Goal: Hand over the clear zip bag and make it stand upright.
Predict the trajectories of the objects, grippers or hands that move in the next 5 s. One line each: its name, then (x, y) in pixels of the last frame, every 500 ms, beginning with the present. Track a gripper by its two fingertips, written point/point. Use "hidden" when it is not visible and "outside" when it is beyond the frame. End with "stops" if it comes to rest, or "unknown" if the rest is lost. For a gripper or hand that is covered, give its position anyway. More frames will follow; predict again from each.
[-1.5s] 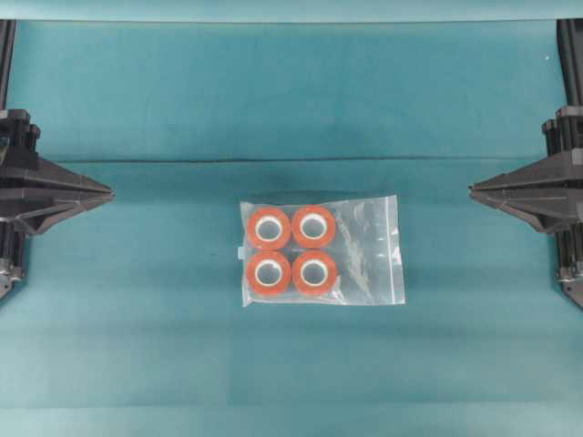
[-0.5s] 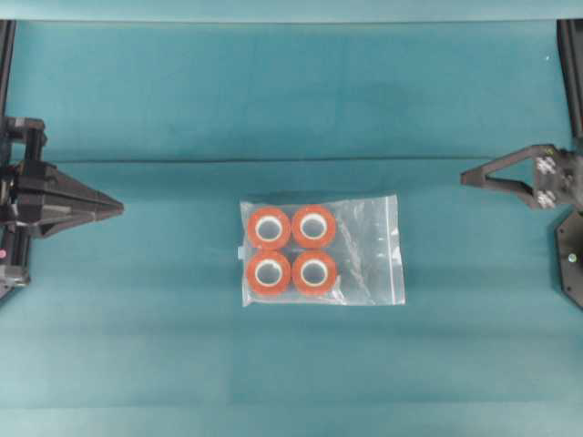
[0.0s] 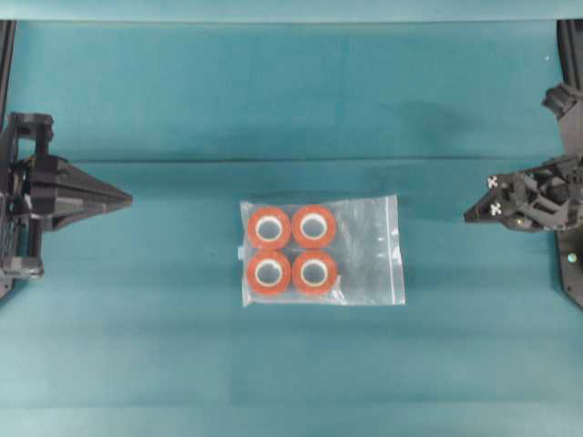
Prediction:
robot's right gripper: (469, 215)/(471, 215) (460, 236)/(469, 238) (415, 228)/(448, 233) (396, 240)/(427, 244) (380, 249)/(413, 253) (369, 251)/(403, 254) (356, 255)/(390, 258) (355, 255)/(389, 258) (355, 255)/(389, 258) (374, 256)/(377, 257) (373, 255)/(376, 255)

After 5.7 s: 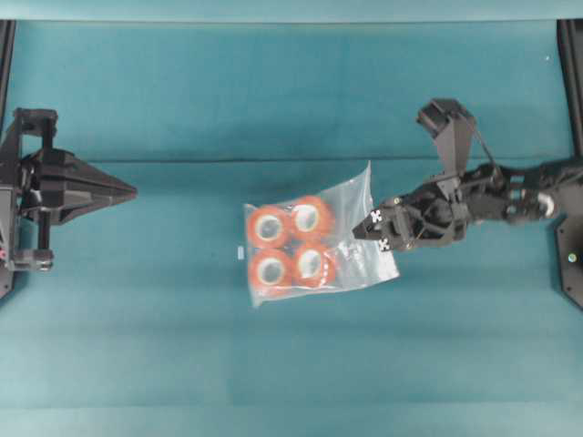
clear zip bag with orange tape rolls: (318, 242) (311, 238) (308, 237) (310, 230) (310, 218) (310, 219) (310, 222) (308, 225) (306, 220) stops
robot's right gripper: (358, 230)/(360, 229) (332, 221)/(335, 220) (320, 213)/(323, 211) (321, 214)/(323, 212) (306, 204)/(308, 201) (315, 209)/(317, 206) (314, 208)/(315, 205) (313, 213)/(313, 209) (311, 206)/(311, 202) (316, 202)/(316, 198) (314, 206)/(313, 201)

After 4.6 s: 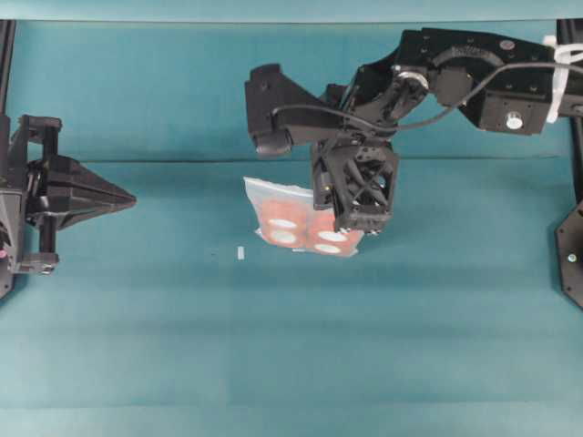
clear zip bag with orange tape rolls: (305, 219) (302, 223) (298, 226) (298, 230) (298, 233) (296, 232) (294, 231) (293, 229) stops
robot's left gripper: (140, 201)/(140, 201) (141, 200)/(141, 200) (142, 201)/(142, 201) (154, 201)/(154, 201) (154, 191)/(154, 191) (166, 204)/(166, 204) (183, 201)/(183, 201) (189, 194)/(189, 216) (209, 197)/(208, 259) (250, 214)/(250, 274) (266, 215)/(270, 272)
robot's right gripper: (316, 203)/(316, 199) (311, 205)/(310, 201) (309, 208)/(307, 204) (311, 208)/(309, 204) (315, 216)/(314, 212) (312, 217)/(312, 213) (309, 214)/(308, 210) (304, 204)/(303, 199) stops

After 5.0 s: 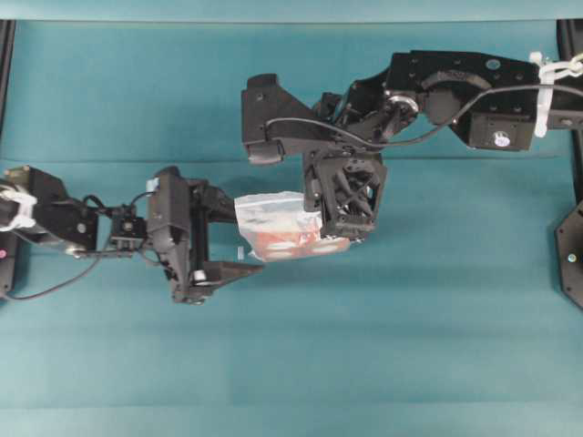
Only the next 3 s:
robot's left gripper: (267, 215)/(270, 271) (300, 212)/(305, 268) (311, 215)/(315, 266) (314, 235)/(316, 249) stops
robot's right gripper: (307, 204)/(307, 200) (307, 205)/(307, 201) (310, 206)/(310, 202) (311, 207)/(311, 203) (310, 208)/(310, 204) (307, 216)/(308, 200) (305, 238)/(309, 181)

